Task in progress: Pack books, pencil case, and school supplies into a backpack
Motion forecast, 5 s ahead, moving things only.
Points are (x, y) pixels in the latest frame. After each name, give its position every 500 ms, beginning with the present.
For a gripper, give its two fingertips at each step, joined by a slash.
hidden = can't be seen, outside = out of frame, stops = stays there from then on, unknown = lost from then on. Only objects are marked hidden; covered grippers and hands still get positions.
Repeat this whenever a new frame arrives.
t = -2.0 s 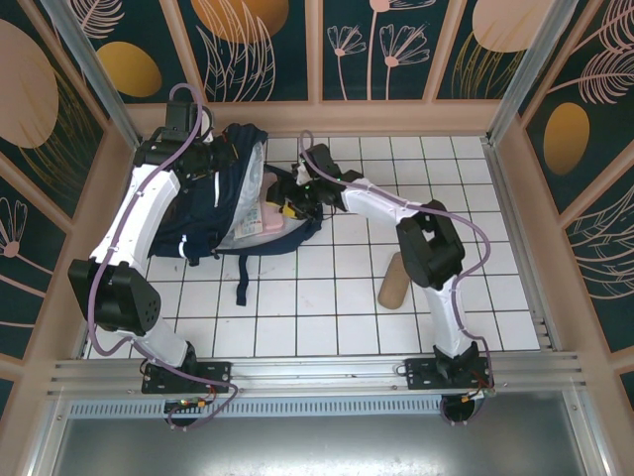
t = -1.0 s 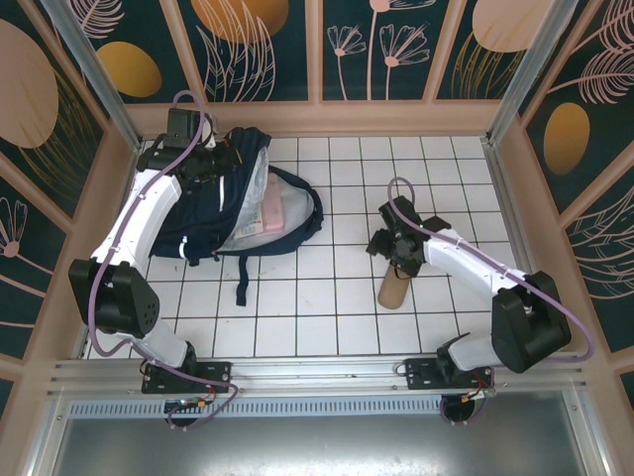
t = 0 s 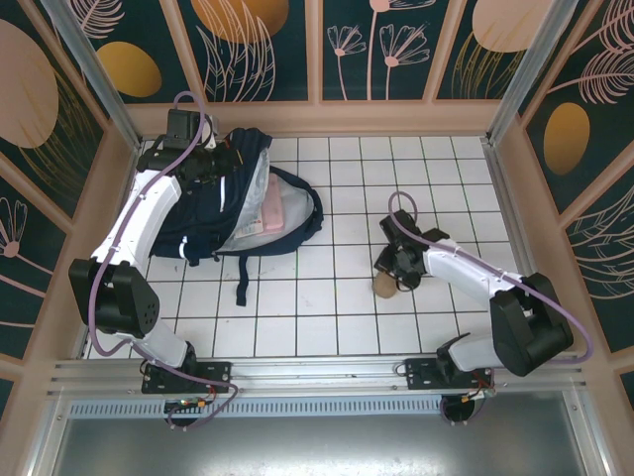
brown oblong case: (392, 271) (349, 244) (305, 217) (290, 209) (290, 209) (289, 207) (289, 206) (288, 205) (291, 206) hidden hidden
robot's left gripper: (219, 158)/(220, 157) (221, 160)/(222, 159) (221, 160)/(222, 160) (221, 160)/(222, 160) (223, 160)/(223, 160) (223, 160)/(223, 160) (223, 161)/(224, 161) (223, 161)/(224, 161) (232, 169)/(235, 167) (215, 184)/(236, 173) (176, 240)/(191, 228)
robot's right gripper: (385, 266)/(402, 274) (314, 199)/(332, 200) (286, 192)/(303, 191) (282, 217)/(297, 214) (281, 206)/(301, 206) (288, 193)/(311, 195) (304, 193)/(327, 191) (318, 190)/(337, 189) (316, 171)/(340, 173) (319, 168)/(343, 172) (277, 212)/(294, 210)

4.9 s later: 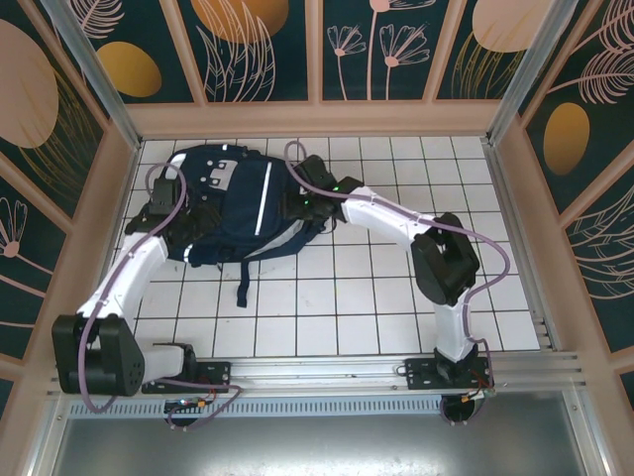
navy blue backpack: (234, 203) (234, 202) (237, 198) (239, 195) (242, 191) (243, 189) (239, 190) (234, 191) (229, 192) (225, 192) (221, 192)
robot's left gripper: (179, 228)/(195, 217) (182, 275)/(196, 261) (202, 260)/(212, 246) (207, 255)/(211, 249) (208, 249)/(211, 245) (209, 245)/(212, 241) (209, 243)/(209, 243) (187, 248)/(187, 247) (155, 247)/(164, 235) (197, 256)/(205, 240) (239, 249)/(246, 233)
robot's right gripper: (287, 206)/(305, 205) (276, 212)/(291, 210) (293, 196)/(309, 194) (263, 247)/(272, 243) (254, 254)/(263, 249) (251, 246)/(258, 243) (263, 243)/(263, 243) (305, 225)/(305, 225) (288, 229)/(288, 229) (278, 232)/(278, 232) (278, 235)/(278, 235)

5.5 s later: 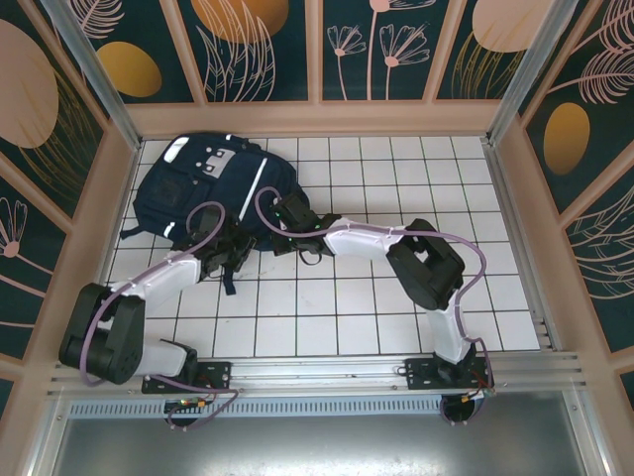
navy blue backpack: (217, 191) (212, 196) (221, 196) (229, 195) (228, 195) (228, 195) (227, 196) (226, 194) (255, 180) (255, 188) (247, 190)
robot's left gripper: (235, 240)/(235, 239) (204, 249)/(204, 249) (203, 245)/(204, 244) (160, 247)/(174, 235) (200, 266)/(207, 248) (212, 254)/(212, 254) (202, 251)/(202, 250) (195, 247)/(196, 246) (187, 258)/(187, 257) (191, 260)/(203, 240) (207, 269)/(216, 243)
robot's right gripper: (279, 236)/(280, 236) (299, 215)/(299, 214) (303, 230)/(303, 230) (260, 250)/(260, 249) (257, 250)/(258, 250) (257, 250)/(258, 250) (288, 229)/(288, 229) (299, 197)/(300, 197) (325, 170)/(325, 169) (320, 187)/(320, 187) (275, 218)/(275, 218)

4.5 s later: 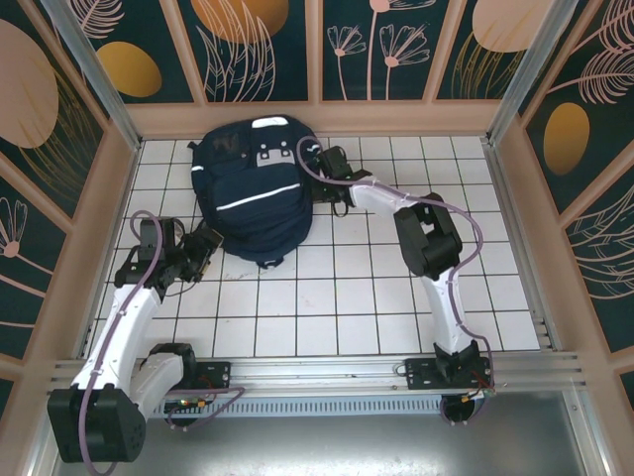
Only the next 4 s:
navy blue backpack: (255, 188) (247, 190) (239, 192) (236, 194) (242, 197) stops
robot's left gripper: (191, 260)/(203, 240) (207, 269)/(216, 243) (210, 247)/(212, 241) (211, 240)/(211, 239) (228, 240)/(228, 239) (242, 228)/(264, 203) (137, 226)/(172, 204) (122, 252)/(151, 229) (147, 235)/(180, 219)
robot's right gripper: (320, 188)/(320, 188) (275, 218)/(275, 218) (276, 224)/(276, 224) (293, 215)/(294, 215) (318, 182)/(337, 181) (362, 164)/(397, 170) (412, 182)/(450, 188) (437, 209)/(473, 216) (435, 215)/(470, 220)

